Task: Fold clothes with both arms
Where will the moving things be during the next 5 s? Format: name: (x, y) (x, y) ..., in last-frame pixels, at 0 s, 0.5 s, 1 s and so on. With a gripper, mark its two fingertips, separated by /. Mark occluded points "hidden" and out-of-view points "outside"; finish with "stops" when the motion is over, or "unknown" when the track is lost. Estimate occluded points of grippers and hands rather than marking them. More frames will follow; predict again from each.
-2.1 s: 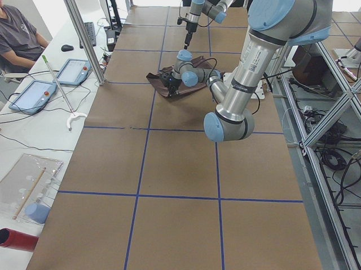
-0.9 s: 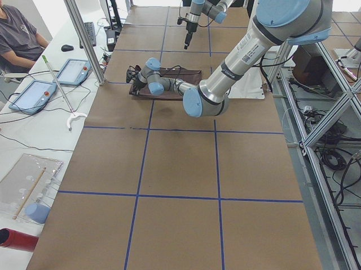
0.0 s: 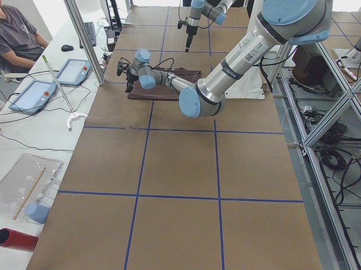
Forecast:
robot's left gripper: (127, 92)/(128, 81) (137, 89)/(138, 77) (140, 87)/(141, 76) (143, 84)/(144, 72) stops
robot's right gripper: (187, 53)/(188, 48) (188, 59)/(188, 53) (189, 65)/(188, 58) (192, 70)/(190, 63) (197, 73)/(195, 65) (199, 75)/(197, 66) (199, 74)/(198, 65) (198, 72)/(197, 64) (195, 68)/(194, 59) (192, 63)/(191, 55) (185, 70)/(184, 62)

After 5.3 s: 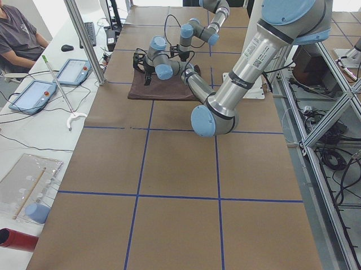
robot's left gripper: (145, 85)/(146, 73) (145, 85)/(146, 73) (145, 85)/(146, 73) (145, 85)/(146, 73) (145, 84)/(146, 73) (145, 84)/(146, 72) (146, 83)/(147, 71) (150, 78)/(150, 65) (153, 74)/(153, 61) (154, 77)/(154, 64) (169, 88)/(167, 75)
robot's right gripper: (184, 73)/(182, 65) (186, 74)/(185, 67) (188, 74)/(187, 66) (188, 73)/(187, 65) (187, 70)/(186, 61) (186, 64)/(184, 56) (179, 61)/(177, 53) (178, 61)/(176, 53) (177, 61)/(176, 53) (177, 58)/(175, 51) (180, 54)/(178, 48)

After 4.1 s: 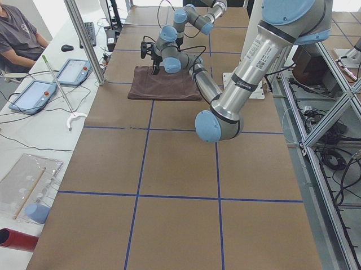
robot's left gripper: (153, 74)/(153, 61) (156, 80)/(156, 67) (176, 91)/(172, 79) (193, 98)/(188, 87) (202, 101)/(197, 92) (202, 102)/(198, 93) (201, 101)/(198, 95) (200, 98)/(198, 95) stops
robot's right gripper: (177, 61)/(176, 53) (177, 57)/(175, 49) (180, 53)/(180, 47) (182, 53)/(181, 47) (182, 53)/(181, 47) (182, 53)/(181, 47) (181, 53)/(181, 47) (181, 53)/(181, 47) (182, 53)/(181, 47) (186, 58)/(189, 53) (191, 70)/(196, 64)

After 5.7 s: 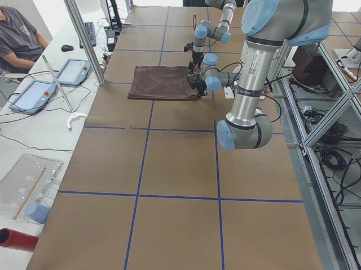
dark brown shirt: (165, 83) (165, 83) (165, 83) (165, 83) (166, 83) (166, 83) (166, 83) (166, 82) (173, 82) (180, 82) (183, 85)
robot's left gripper: (198, 97)/(198, 96) (198, 97)/(198, 97) (198, 97)/(198, 97) (198, 97)/(198, 97) (198, 97)/(198, 97) (198, 97)/(198, 97) (198, 97)/(198, 97) (198, 97)/(198, 97) (201, 91)/(201, 91) (218, 85)/(217, 85) (220, 80)/(220, 80)
robot's right gripper: (192, 73)/(199, 68) (193, 74)/(200, 69) (194, 75)/(202, 70) (194, 76)/(201, 71) (194, 76)/(201, 71) (195, 76)/(200, 72) (195, 76)/(199, 73) (196, 75)/(196, 74) (198, 72)/(199, 72) (207, 68)/(208, 67) (202, 67)/(203, 67)

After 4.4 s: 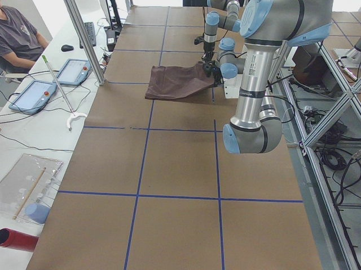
dark brown shirt: (180, 82) (182, 84) (181, 86) (177, 87) (174, 88) stops
robot's left gripper: (215, 85)/(215, 85) (222, 81)/(222, 81) (195, 78)/(195, 77) (178, 85)/(178, 85) (172, 87)/(172, 87) (149, 98)/(147, 91) (143, 102)/(141, 90) (133, 112)/(135, 100) (117, 151)/(128, 138) (123, 180)/(137, 166) (132, 191)/(144, 175)
robot's right gripper: (206, 68)/(207, 68) (204, 68)/(204, 67) (190, 65)/(190, 65) (177, 68)/(178, 68) (171, 69)/(172, 69) (149, 69)/(154, 67) (141, 61)/(149, 57) (143, 38)/(148, 33) (160, 13)/(160, 8) (171, 3)/outside (175, 3)/outside

